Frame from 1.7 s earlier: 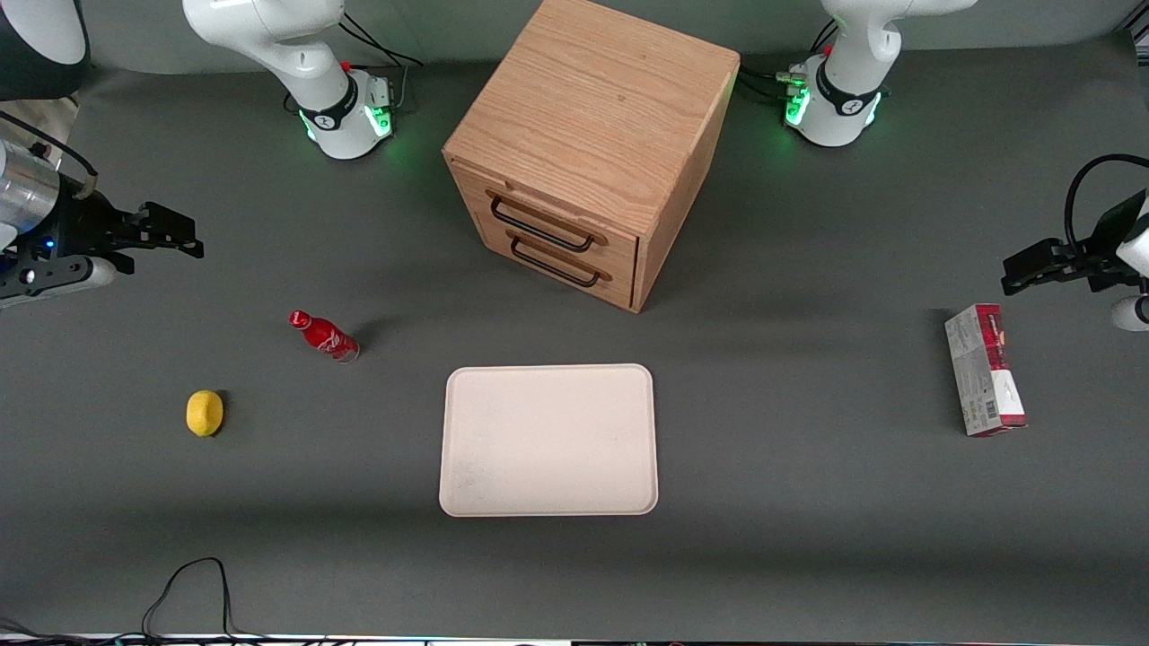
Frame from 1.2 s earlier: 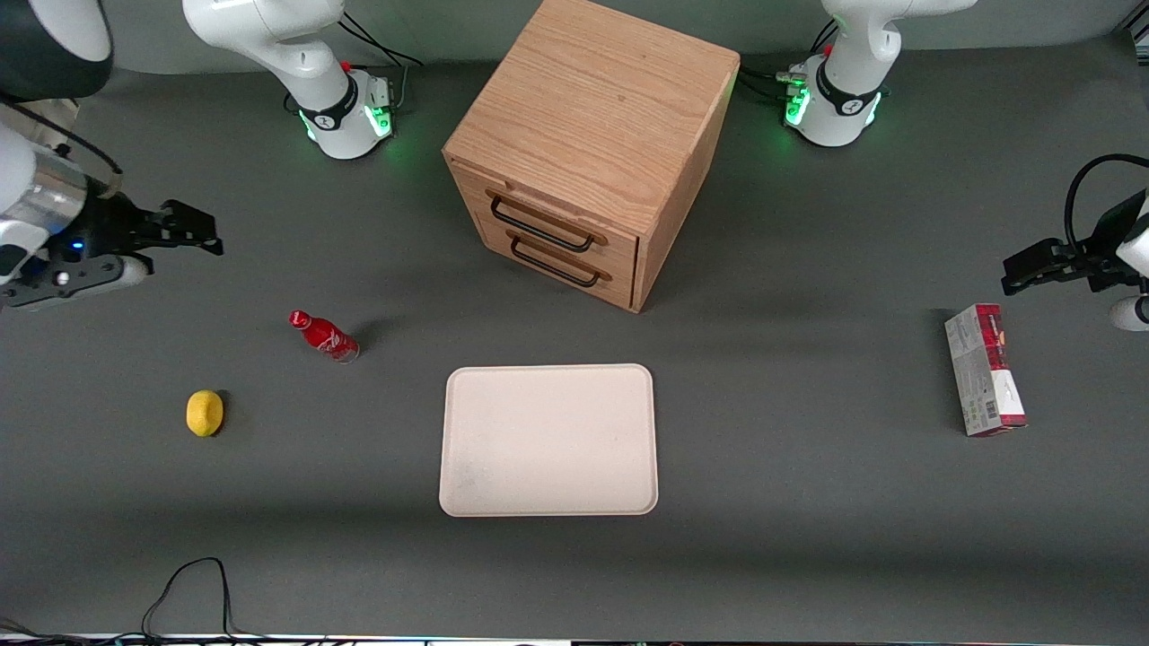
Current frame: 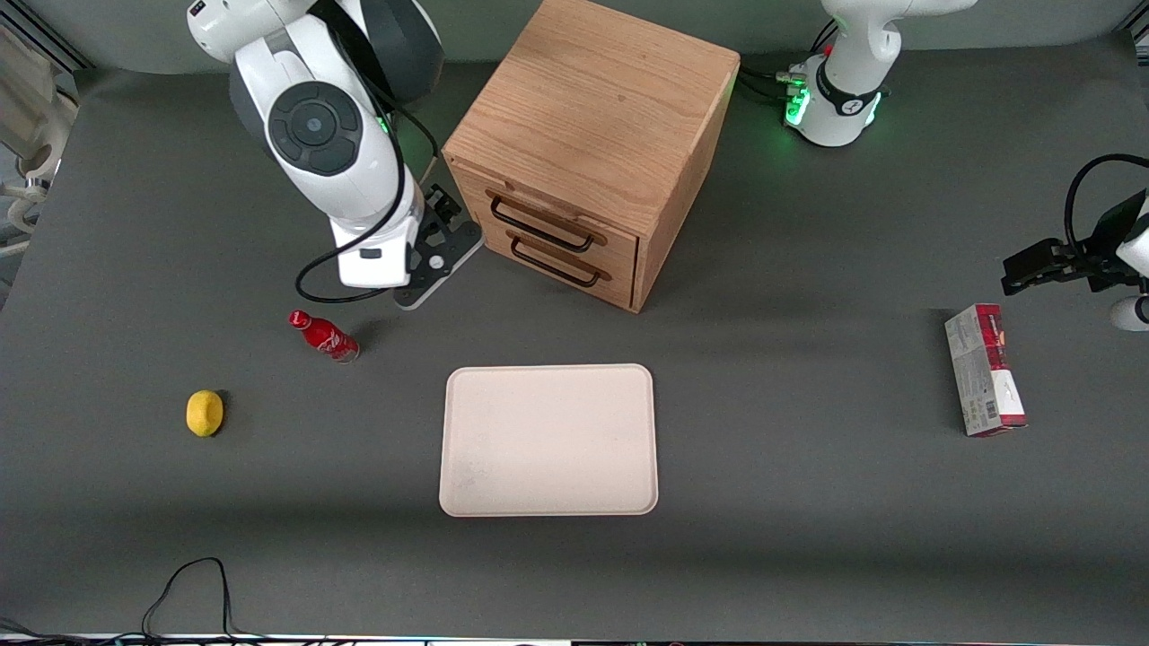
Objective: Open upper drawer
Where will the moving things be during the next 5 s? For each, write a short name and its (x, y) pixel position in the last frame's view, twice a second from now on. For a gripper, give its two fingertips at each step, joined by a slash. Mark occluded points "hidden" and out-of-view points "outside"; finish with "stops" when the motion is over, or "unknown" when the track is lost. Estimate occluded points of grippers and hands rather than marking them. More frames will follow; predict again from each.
wooden upper drawer with black handle: (580, 154) (580, 154) (580, 154) (580, 154) (580, 154) (580, 154) (580, 154) (580, 154) (580, 154) (574, 166) (567, 178)
gripper: (397, 276)/(444, 232) (456, 278)/(493, 229) (486, 285)/(521, 238) (507, 276)/(538, 232) (515, 265)/(545, 221) (512, 266)/(542, 223) (515, 269)/(542, 226) (516, 270)/(543, 227) (512, 275)/(539, 231) (505, 284)/(533, 241) (492, 297)/(522, 254)

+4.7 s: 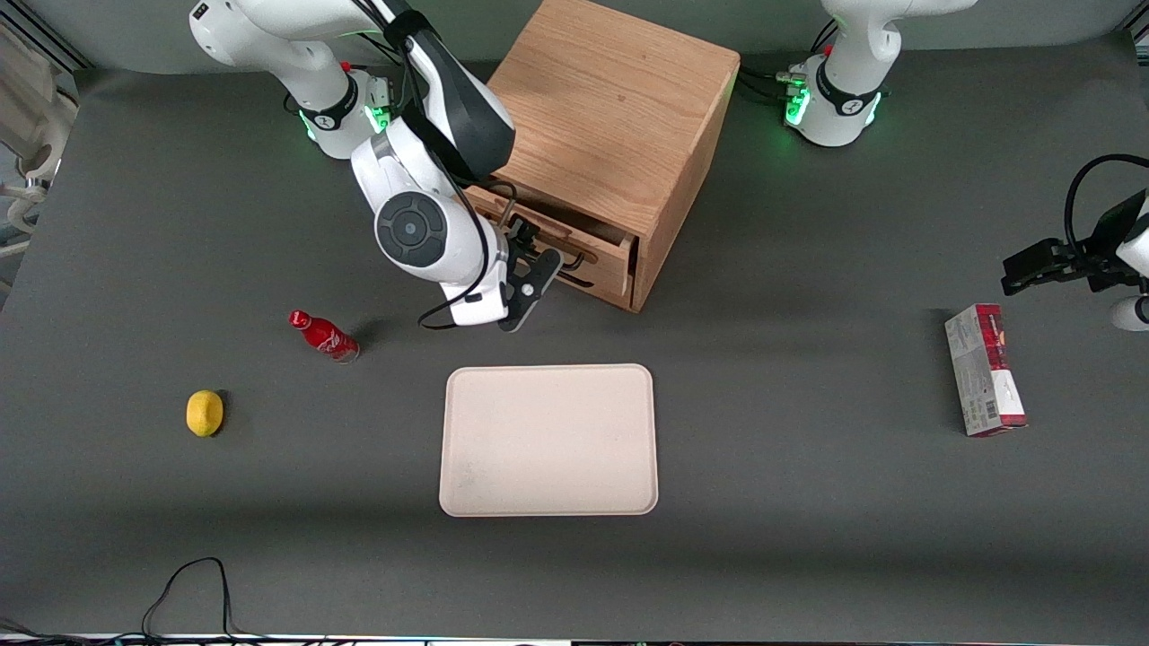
wooden upper drawer with black handle: (571, 170) (564, 183) (556, 196) (552, 207) (545, 219) (540, 228) (537, 232) (533, 241) (529, 249) (525, 256) (522, 262)
gripper: (499, 290)/(529, 247) (484, 304)/(516, 261) (480, 319)/(514, 274) (474, 328)/(508, 284) (463, 344)/(499, 301) (460, 353)/(496, 309) (461, 360)/(496, 315) (456, 369)/(492, 324) (452, 375)/(488, 330) (446, 384)/(482, 339) (438, 393)/(475, 349)

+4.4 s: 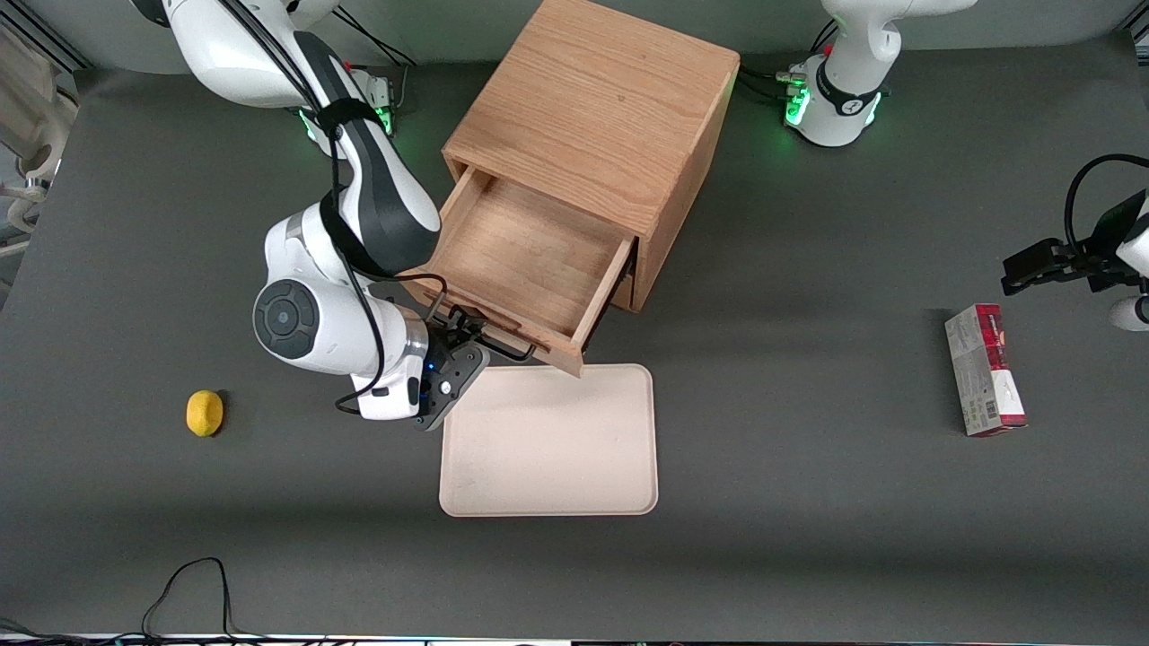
gripper: (447, 383)/(483, 338) (439, 392)/(476, 348) (437, 397)/(474, 353) (434, 401)/(471, 359) (434, 402)/(471, 359) (434, 403)/(472, 360) (435, 401)/(473, 358) (435, 394)/(472, 349) (422, 381)/(458, 334) (362, 378)/(403, 330) (259, 340)/(313, 308)

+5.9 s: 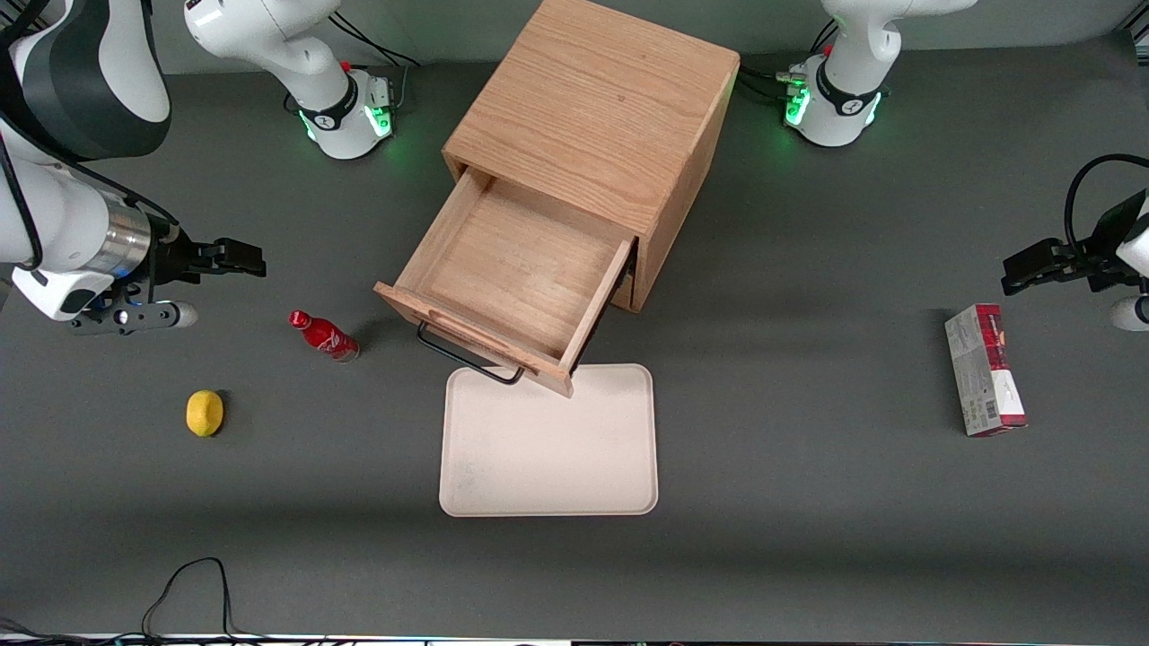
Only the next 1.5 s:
gripper: (201, 276)/(261, 270) (165, 277)/(225, 272) (192, 284)/(252, 275) (195, 280)/(255, 271)

